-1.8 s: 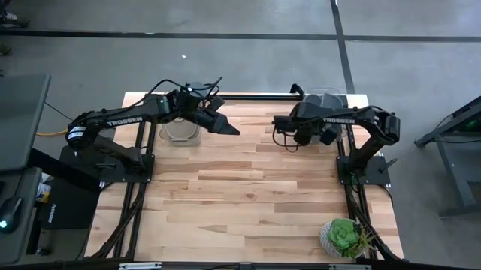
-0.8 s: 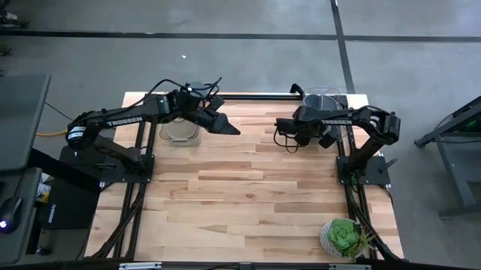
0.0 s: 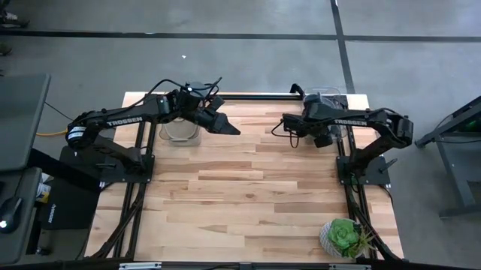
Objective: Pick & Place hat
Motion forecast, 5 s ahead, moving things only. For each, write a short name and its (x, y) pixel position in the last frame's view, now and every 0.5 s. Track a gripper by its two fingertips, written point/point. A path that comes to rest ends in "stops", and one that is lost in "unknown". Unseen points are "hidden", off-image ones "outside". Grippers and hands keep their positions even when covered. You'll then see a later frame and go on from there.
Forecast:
robot's right gripper: (322, 124)/(319, 115) (323, 125)/(320, 113) (313, 126)/(320, 116) (308, 128)/(314, 128) (310, 128)/(320, 128) (313, 123)/(321, 123) (315, 127)/(316, 127) (316, 127)/(316, 127) (312, 132)/(312, 132) (311, 128)/(313, 127) (309, 120)/(320, 117)

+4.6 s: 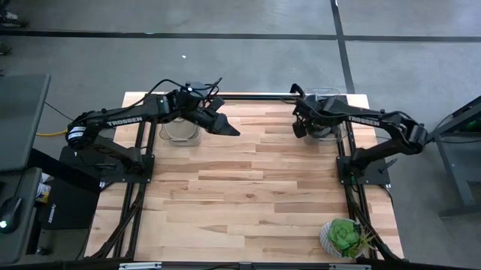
robot's right gripper: (311, 127)/(315, 125) (308, 115)/(319, 112) (303, 106)/(304, 106) (305, 108)/(305, 108) (305, 108)/(305, 108) (304, 101)/(304, 101) (317, 101)/(317, 101) (314, 103)/(314, 103) (311, 108)/(311, 108) (309, 114)/(309, 114) (310, 113)/(310, 113)

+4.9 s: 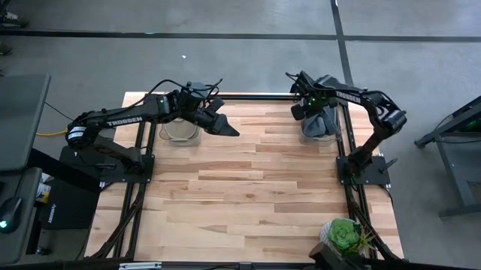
robot's left gripper: (234, 135)/(239, 135) (234, 134)/(239, 134) (235, 132)/(239, 133) (233, 123)/(238, 124) (223, 126)/(225, 124) (206, 123)/(206, 121) (199, 130)/(198, 127) (199, 133)/(197, 132) stops
robot's right gripper: (310, 114)/(310, 114) (314, 107)/(314, 107) (311, 103)/(311, 103) (281, 108)/(281, 108) (282, 128)/(282, 128) (292, 135)/(292, 135) (292, 135)/(292, 135) (294, 133)/(294, 133) (295, 136)/(295, 136) (301, 137)/(301, 137) (307, 138)/(307, 138)

